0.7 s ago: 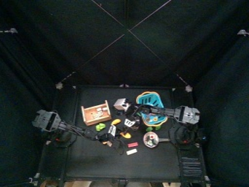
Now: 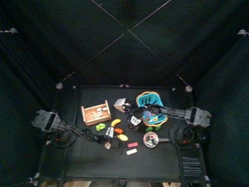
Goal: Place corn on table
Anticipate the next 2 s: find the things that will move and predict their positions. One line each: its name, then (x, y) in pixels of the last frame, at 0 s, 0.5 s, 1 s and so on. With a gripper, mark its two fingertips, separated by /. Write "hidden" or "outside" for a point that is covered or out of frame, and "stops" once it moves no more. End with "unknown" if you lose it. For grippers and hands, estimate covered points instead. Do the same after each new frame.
right gripper: (128, 118)/(129, 115) (131, 127)/(131, 125) (133, 135)/(133, 133) (138, 137)/(138, 135) (141, 137)/(142, 135)

